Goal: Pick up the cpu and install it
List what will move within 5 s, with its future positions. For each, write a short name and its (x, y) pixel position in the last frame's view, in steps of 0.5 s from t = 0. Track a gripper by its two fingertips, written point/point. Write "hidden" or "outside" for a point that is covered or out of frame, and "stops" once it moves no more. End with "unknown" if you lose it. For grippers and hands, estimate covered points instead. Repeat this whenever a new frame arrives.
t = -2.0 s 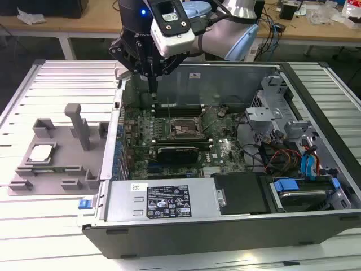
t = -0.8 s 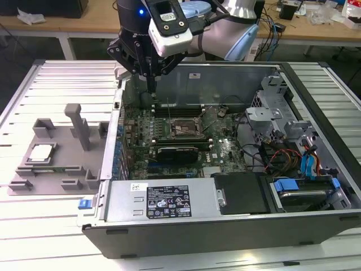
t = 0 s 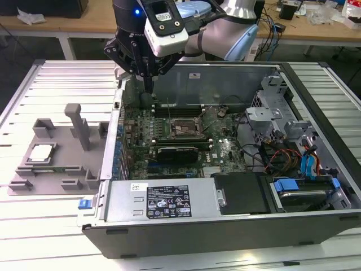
gripper: (150, 93)/(150, 93) (149, 93)/(149, 93) (148, 93)/(148, 93) (147, 93)/(146, 93) (145, 92)/(145, 92) (143, 92)/(143, 92) (140, 92)/(140, 92) (137, 92)/(137, 92) (133, 92)/(133, 92) (130, 92)/(130, 92) (127, 92)/(126, 92)

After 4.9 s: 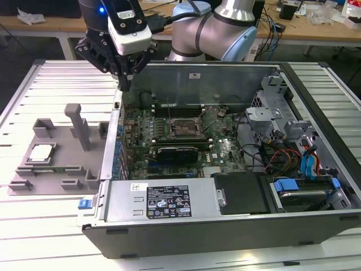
gripper: (127, 92)/(127, 92) (125, 92)/(125, 92) (122, 92)/(122, 92) (118, 92)/(118, 92) (114, 92)/(114, 92) (109, 92)/(108, 92) (105, 92)/(104, 92) (101, 91)/(101, 91) (95, 92)/(94, 92) (88, 92)/(88, 92) (83, 94)/(83, 94)

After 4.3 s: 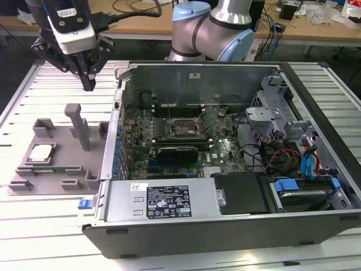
gripper: (91, 92)/(91, 92) (85, 93)/(85, 93) (81, 94)/(81, 94) (78, 95)/(77, 95) (75, 96)/(74, 96) (73, 96)/(72, 96) (69, 97)/(69, 97) (66, 97)/(66, 97) (62, 98)/(62, 98) (58, 100)/(57, 100) (54, 102)/(54, 102)

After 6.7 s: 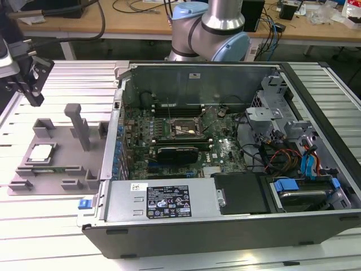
gripper: (42, 107)/(41, 107) (41, 110)/(41, 110) (42, 112)/(41, 112) (41, 114)/(41, 114) (40, 116)/(40, 116) (39, 118)/(39, 118) (39, 118)/(39, 118) (39, 119)/(38, 119) (37, 119)/(37, 119) stops

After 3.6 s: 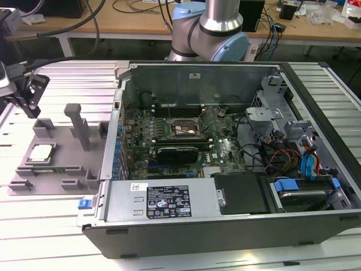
gripper: (38, 119)/(38, 119) (37, 119)/(37, 119) (36, 119)/(36, 119) (36, 120)/(35, 120) (35, 120)/(35, 120) (34, 120)/(34, 120) (33, 121)/(33, 121) (33, 123)/(32, 123) (33, 124)/(33, 124) (33, 126)/(33, 126) (32, 130)/(32, 130)

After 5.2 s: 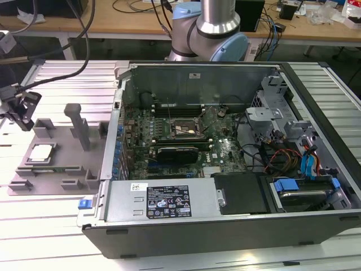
gripper: (32, 131)/(32, 131) (33, 132)/(32, 132) (33, 135)/(32, 135) (32, 136)/(32, 136) (32, 138)/(32, 138) (33, 140)/(32, 140) (33, 141)/(33, 141) (34, 142)/(33, 142) (35, 144)/(35, 144) (37, 146)/(37, 146) (39, 150)/(39, 150)

